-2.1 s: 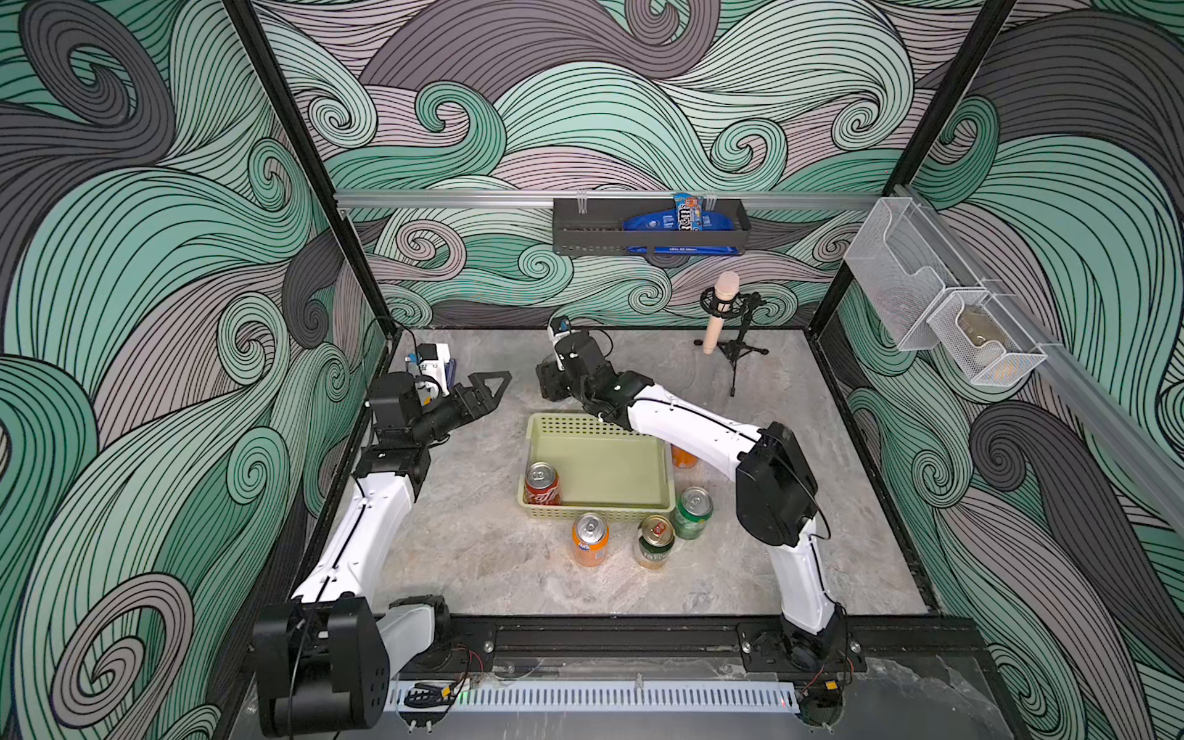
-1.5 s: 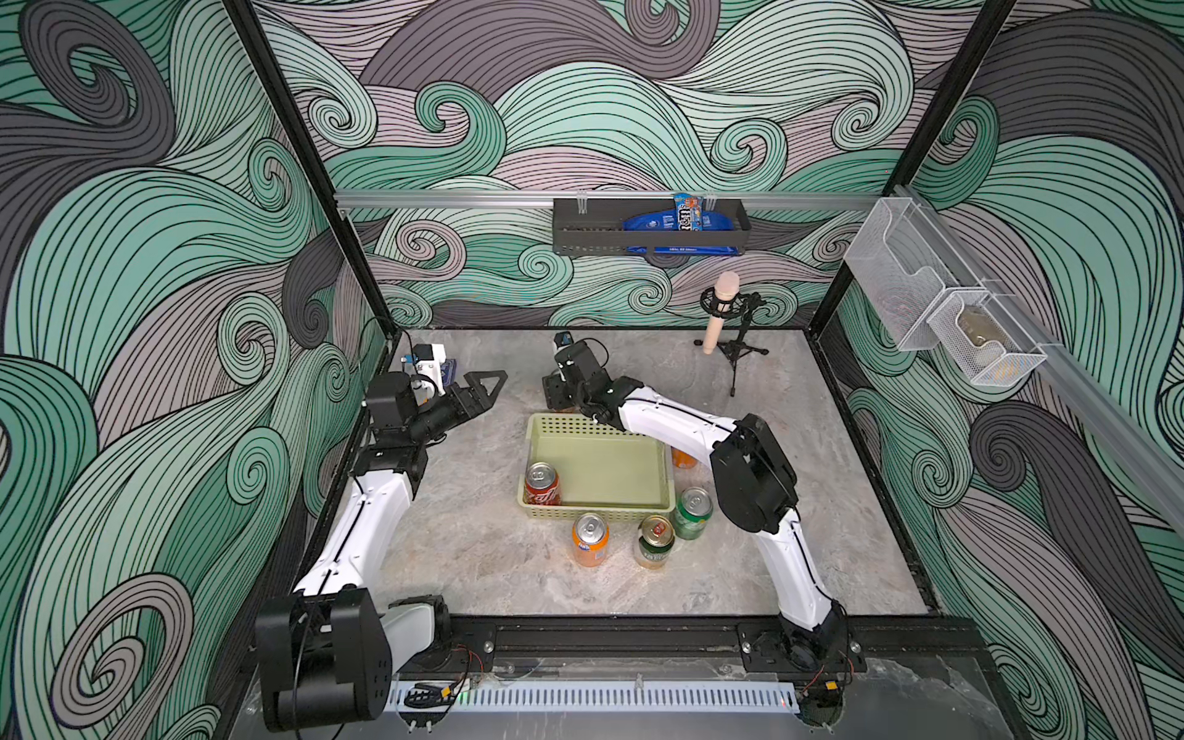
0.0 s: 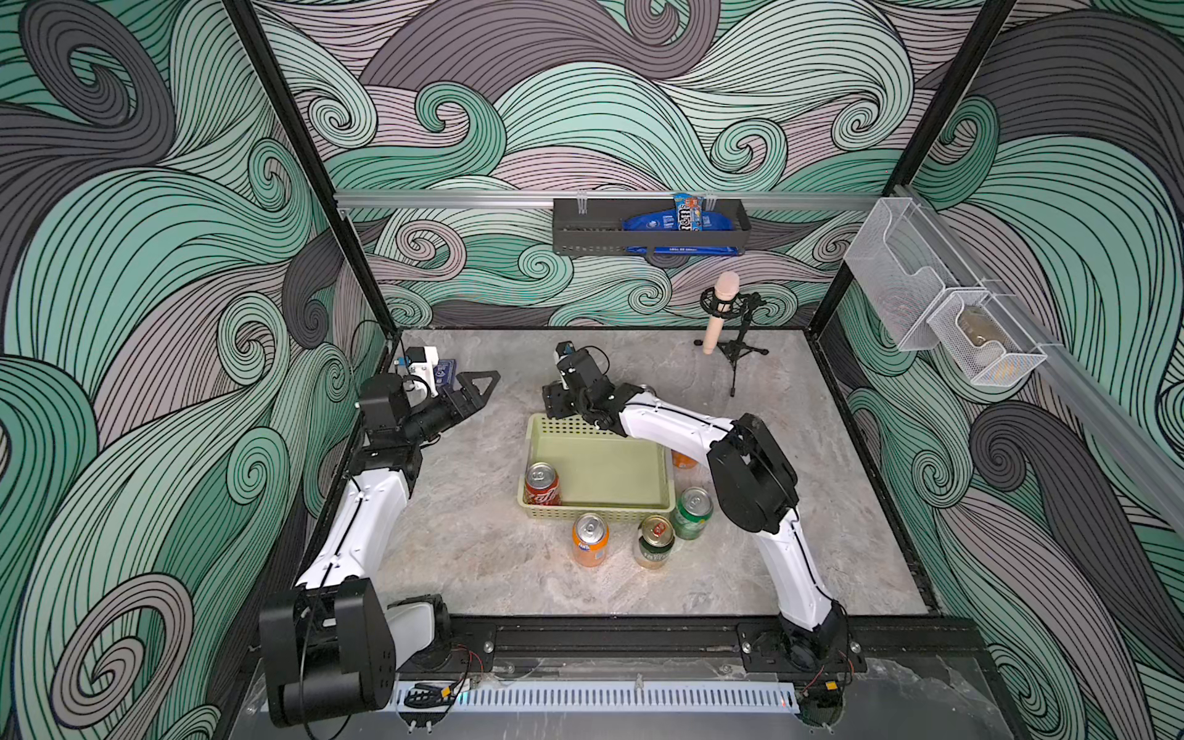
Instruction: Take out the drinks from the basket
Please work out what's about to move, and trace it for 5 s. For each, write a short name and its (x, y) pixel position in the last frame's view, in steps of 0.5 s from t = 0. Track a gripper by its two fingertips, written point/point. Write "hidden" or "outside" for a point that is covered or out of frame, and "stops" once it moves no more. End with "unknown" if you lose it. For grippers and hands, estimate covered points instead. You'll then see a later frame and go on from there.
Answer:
robot's left gripper: (475, 391)/(497, 375) (471, 392)/(493, 375) (468, 397)/(490, 379) (468, 406)/(492, 388) (469, 416)/(494, 395) stops
robot's right gripper: (544, 395)/(574, 387) (540, 392)/(573, 383) (525, 361)/(566, 347) (539, 436)/(577, 413) (527, 474)/(563, 445) (525, 488)/(560, 459) (527, 496)/(560, 469) (531, 495)/(555, 474) (537, 492)/(562, 471) (539, 466)/(566, 445) (538, 478)/(564, 452)

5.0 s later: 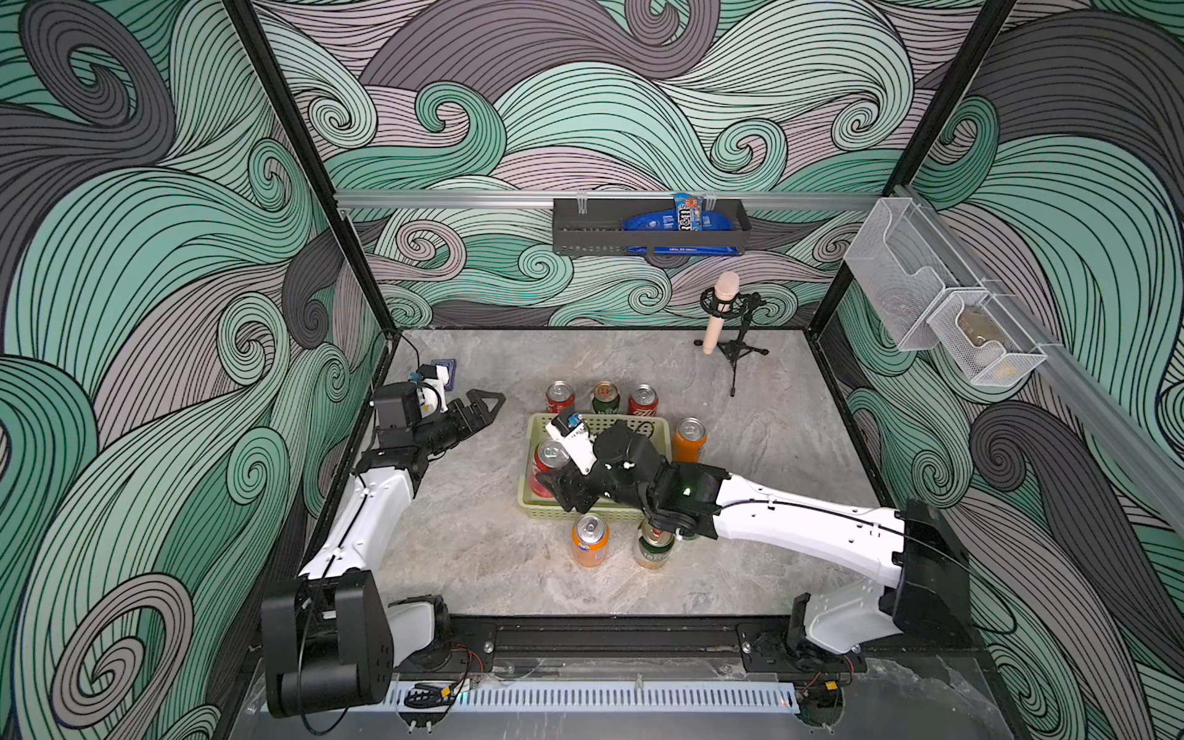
red cola can: (549, 470) (533, 521) (525, 538) (522, 540) (518, 546) (520, 550) stops
robot's left gripper: (477, 416)/(503, 398) (476, 418)/(504, 399) (477, 418)/(505, 400) (477, 418)/(505, 400) (477, 417)/(505, 399) (476, 415)/(504, 398) (476, 415)/(504, 398) (471, 413)/(501, 395) (434, 429)/(470, 406) (416, 439)/(458, 415) (420, 431)/(465, 415)
robot's right gripper: (538, 478)/(564, 452) (523, 533)/(545, 499) (520, 554)/(540, 521) (514, 553)/(534, 520) (511, 557)/(531, 523) (513, 570)/(532, 536) (511, 569)/(534, 532) (500, 549)/(534, 500) (624, 399)/(673, 386) (760, 407)/(809, 422) (777, 416)/(825, 432)

